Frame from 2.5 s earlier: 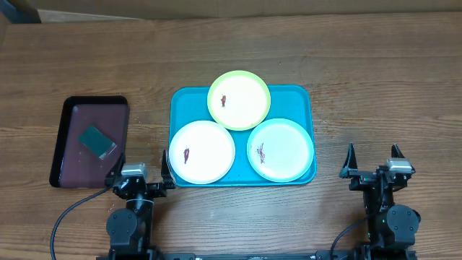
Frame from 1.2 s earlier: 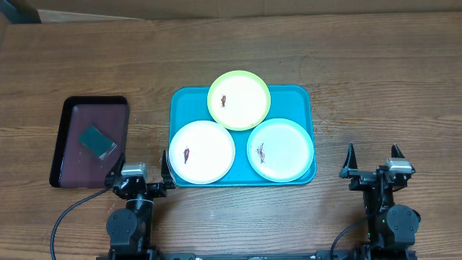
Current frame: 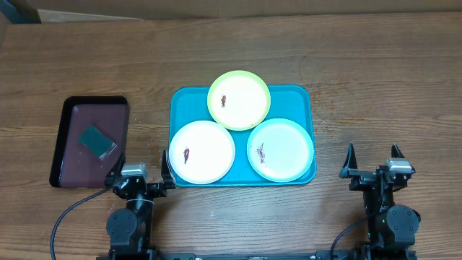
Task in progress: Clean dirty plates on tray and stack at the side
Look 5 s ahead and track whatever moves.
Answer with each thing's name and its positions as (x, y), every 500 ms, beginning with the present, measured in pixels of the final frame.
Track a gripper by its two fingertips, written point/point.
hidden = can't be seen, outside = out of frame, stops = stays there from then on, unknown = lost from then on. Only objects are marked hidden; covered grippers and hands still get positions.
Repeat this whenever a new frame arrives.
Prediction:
robot's left gripper: (125, 154)/(163, 151) (128, 148)/(167, 147) (136, 138)/(176, 150) (60, 105)/(108, 88) (41, 136)/(75, 111) (65, 148)/(89, 120) (83, 156)/(106, 132) (81, 157)/(105, 136) (94, 151)/(99, 146) (78, 156)/(104, 134) (85, 139)/(86, 139)

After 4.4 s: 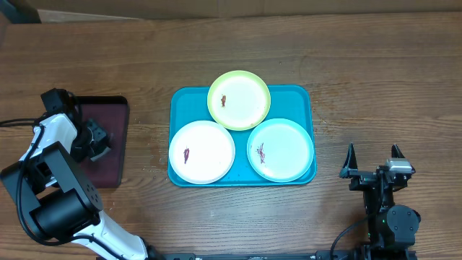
robot's left gripper: (84, 154)/(103, 139) (82, 143)/(89, 137) (77, 157)/(103, 136) (100, 149)/(102, 148) (82, 150)/(107, 128) (86, 137)/(91, 133) (76, 145)/(98, 126) (78, 147)/(99, 129) (85, 139)/(87, 137) (84, 155)/(107, 137) (95, 153)/(104, 146)

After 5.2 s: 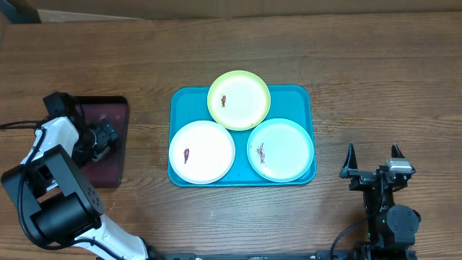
robot's left gripper: (88, 161)/(113, 140) (96, 151)/(107, 143) (81, 145)/(102, 128) (84, 141)/(97, 131) (97, 147)/(99, 145) (92, 156)/(113, 138) (93, 151)/(113, 134) (83, 141)/(100, 127) (81, 151)/(107, 131) (106, 149)/(107, 149) (85, 146)/(108, 127)

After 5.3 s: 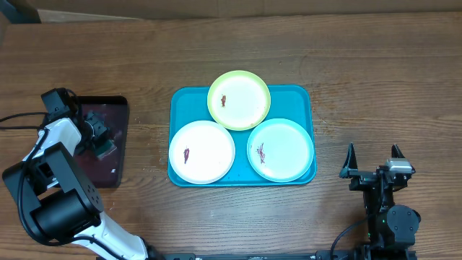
green sponge: (100, 144) (102, 145) (103, 145) (102, 144) (101, 144) (102, 145) (103, 146) (104, 147) (104, 143) (103, 139) (88, 124)
robot's left gripper: (87, 141)/(100, 130) (85, 154)/(111, 133) (108, 151)/(109, 151) (87, 149)/(111, 128) (83, 150)/(104, 133) (105, 149)/(108, 147) (86, 153)/(111, 132) (85, 153)/(110, 132) (105, 149)/(113, 140) (106, 144)/(107, 144) (76, 109)/(76, 109)

